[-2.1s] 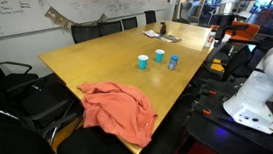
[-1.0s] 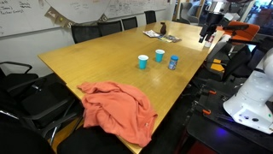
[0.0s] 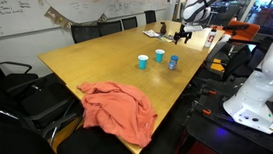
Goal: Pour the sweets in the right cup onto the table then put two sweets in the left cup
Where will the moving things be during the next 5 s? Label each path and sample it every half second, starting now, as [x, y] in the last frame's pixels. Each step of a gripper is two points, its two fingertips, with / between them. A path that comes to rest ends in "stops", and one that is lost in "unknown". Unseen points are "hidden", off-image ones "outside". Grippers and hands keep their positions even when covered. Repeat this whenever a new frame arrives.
gripper: [185, 43]/[176, 44] [179, 44]/[170, 44] [175, 47]/[166, 46] [171, 50]/[163, 49] [170, 52]/[161, 51] [169, 53]/[161, 52] [170, 53]/[162, 51] [169, 54]/[162, 52] [166, 56]/[161, 54] [163, 55]/[163, 55] [163, 51]/[162, 51]

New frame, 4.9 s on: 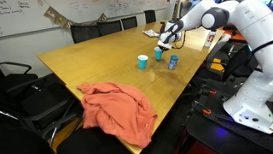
teal plastic cup: [158, 53] [159, 47] [163, 50] [163, 55] [162, 59] [162, 61] [162, 60] [163, 61] hidden hidden hidden
gripper: [163, 52]/[162, 52] [163, 46]/[163, 46] [166, 48]/[165, 48] [170, 53]/[170, 54] [166, 57]/[166, 57] [166, 58]/[166, 58] [166, 58]/[165, 58] [169, 59]/[168, 59] [171, 57]/[171, 58] [170, 56]/[169, 56] [169, 55]/[168, 55]

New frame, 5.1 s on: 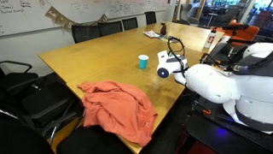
teal plastic cup: hidden hidden hidden [171, 55] hidden hidden [163, 46] [156, 42] [154, 41] [158, 43] [159, 45]
gripper: [168, 55]/[168, 55] [168, 54]/[168, 54] [168, 52]/[168, 52] [170, 54]/[170, 54] [172, 53]/[172, 53] [172, 48]/[172, 48] [169, 44]/[168, 44] [161, 40]/[160, 40] [159, 40]/[159, 40] [162, 43]/[162, 43] [164, 45]/[164, 45]

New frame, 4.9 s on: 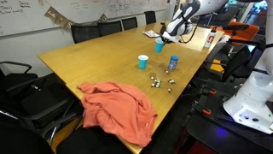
teal plastic cup: [160, 45] [159, 46] [159, 50] [158, 54] stops
gripper: [164, 45]/[164, 44] [164, 46]/[163, 46] [163, 50]/[163, 50] [163, 54]/[162, 54] [163, 54]/[160, 53] [168, 47]/[161, 43] [174, 45]/[165, 43] [181, 55]/[171, 53] [182, 62]/[172, 59] [178, 66]/[169, 63] [175, 68]/[165, 66]

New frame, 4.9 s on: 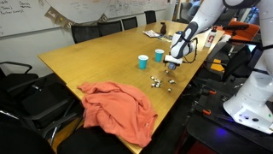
wrapped sweet: [167, 72] [167, 72] [167, 72] [166, 72] [164, 69] [158, 62] [150, 53] [146, 54] hidden hidden hidden
gripper: [175, 68]/[166, 66] [172, 71]/[163, 69] [169, 74]/[163, 72] [167, 72]/[165, 72] [166, 71]/[165, 71] [160, 57]/[160, 57] [151, 53]/[151, 53] [146, 55]/[146, 55] [148, 55]/[143, 52] [161, 56]/[152, 54] [169, 64]/[160, 63]

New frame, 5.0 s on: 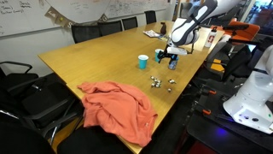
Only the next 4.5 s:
wrapped sweet: [152, 78] [152, 78] [152, 78] [152, 78] [152, 78] [152, 78] [149, 66] [148, 51] [145, 55] hidden
gripper: [169, 64]/[160, 63] [168, 67]/[158, 66] [164, 71]/[154, 70] [161, 75]/[152, 75] [158, 77]/[150, 78] [154, 77]/[151, 78] [151, 67]/[149, 66] [149, 51]/[147, 50] [146, 53]/[143, 53] [146, 53]/[139, 51]

